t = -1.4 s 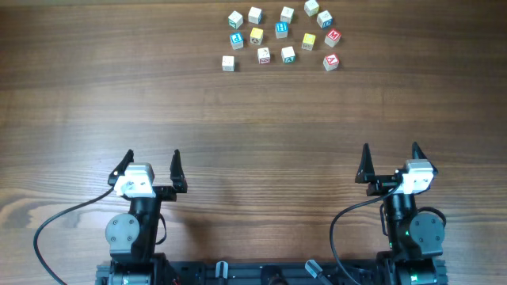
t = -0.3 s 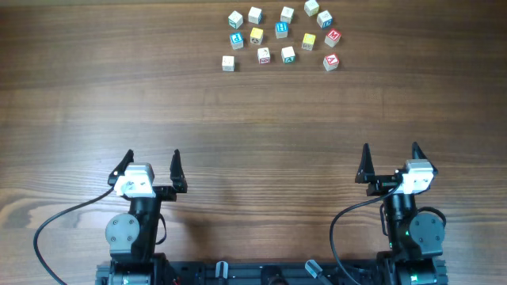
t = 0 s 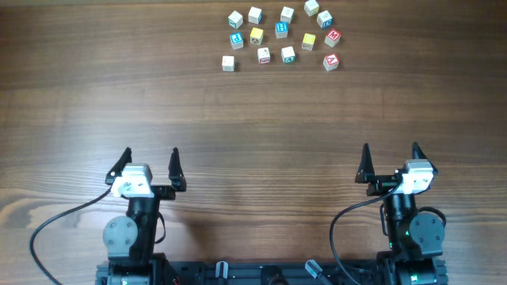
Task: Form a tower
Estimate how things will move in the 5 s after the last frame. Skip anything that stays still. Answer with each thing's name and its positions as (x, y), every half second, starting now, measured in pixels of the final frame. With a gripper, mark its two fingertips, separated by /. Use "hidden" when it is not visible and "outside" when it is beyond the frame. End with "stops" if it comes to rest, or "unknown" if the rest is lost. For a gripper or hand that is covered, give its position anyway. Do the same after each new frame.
blue letter block: (236, 40) (236, 40) (236, 40) (236, 40) (236, 40) (236, 40) hidden hidden (199, 106) hidden hidden
robot's left gripper: (131, 148)/(175, 149) (96, 67)/(153, 71) outside outside (217, 1)/(248, 18) (225, 34)/(247, 46) (242, 36)/(250, 40) outside (198, 103)/(209, 103) (193, 146)/(203, 143) (190, 169)/(208, 160)

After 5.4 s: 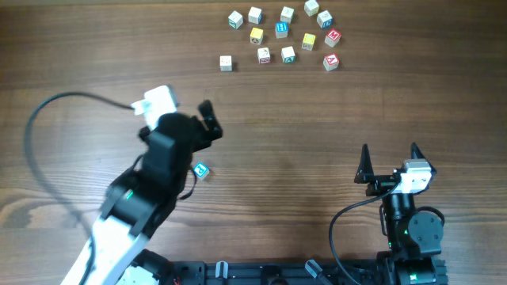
yellow letter block: (308, 41) (308, 41) (308, 41) (308, 41) (308, 41) (308, 41) (308, 41) hidden (280, 53) hidden hidden
robot's left gripper: (170, 119)/(211, 105) (124, 138)/(168, 118) (142, 123)/(180, 109) (145, 136)/(182, 123) (145, 144)/(183, 130) stops
robot's right gripper: (366, 145)/(411, 143) (366, 145)/(411, 143) (366, 145)/(410, 143) (366, 145)/(410, 143) (356, 146)/(366, 152) (339, 95)/(367, 106) (286, 31)/(318, 39) (299, 36)/(312, 41) (292, 25)/(303, 26) (233, 135)/(242, 134) (233, 134)/(242, 134)

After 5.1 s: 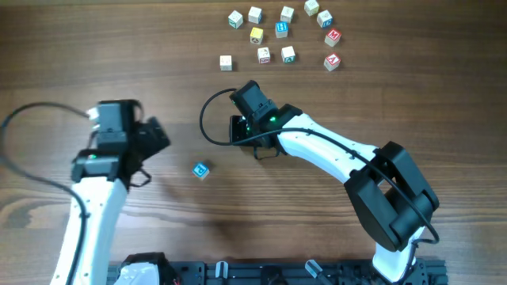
white block with red markings: (264, 55) (264, 55) (264, 55) (264, 55) hidden (264, 57) (250, 64) hidden hidden hidden hidden
robot's left gripper: (121, 153)/(158, 132) (75, 193)/(97, 156) stops
robot's right gripper: (233, 134)/(242, 134) (227, 130)/(237, 130) (215, 135)/(243, 133) (263, 34)/(299, 36) (245, 48)/(275, 47) (258, 54)/(265, 54) (235, 77)/(245, 75) (240, 117)/(249, 116) (228, 129)/(237, 128) (223, 128)/(233, 126) (212, 130)/(247, 124)

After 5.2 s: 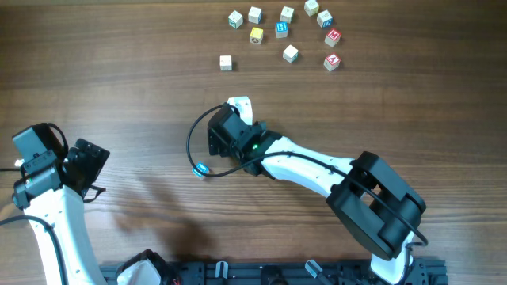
robot's right gripper: (215, 135)/(250, 130) (211, 135)/(246, 133) (212, 138)/(247, 137) (213, 131)/(247, 134) (218, 138)/(238, 138) (222, 138)/(234, 138) (217, 137)/(227, 135) (196, 148)/(202, 140) (200, 156)/(206, 143) (191, 159)/(208, 127) (182, 116)/(222, 120)

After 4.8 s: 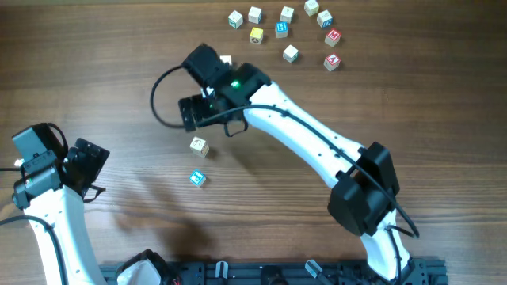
blue letter block: (197, 178) (197, 178) (197, 178) (197, 178) (196, 179) (212, 182) (244, 170) (244, 148) hidden hidden hidden
robot's right gripper: (187, 121)/(225, 112) (185, 110)/(222, 126) (214, 144)/(256, 142) (185, 164)/(224, 172) (190, 175)/(217, 182) (200, 181)/(215, 185) (247, 170)/(255, 173) (246, 149)/(255, 153) (211, 101)/(221, 105) outside (185, 97)/(195, 100)

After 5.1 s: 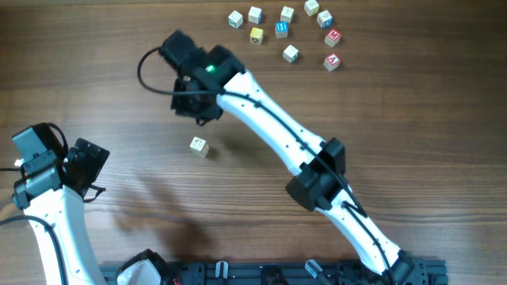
robot's right gripper: (184, 112)/(194, 114) (190, 135)/(200, 137) (193, 141)/(202, 144) (192, 141)/(201, 145) (187, 142)/(204, 148) (186, 137)/(223, 146) (184, 139)/(214, 114) (182, 158)/(205, 130) (187, 162)/(209, 135) (189, 161)/(208, 137) (192, 157)/(207, 138)

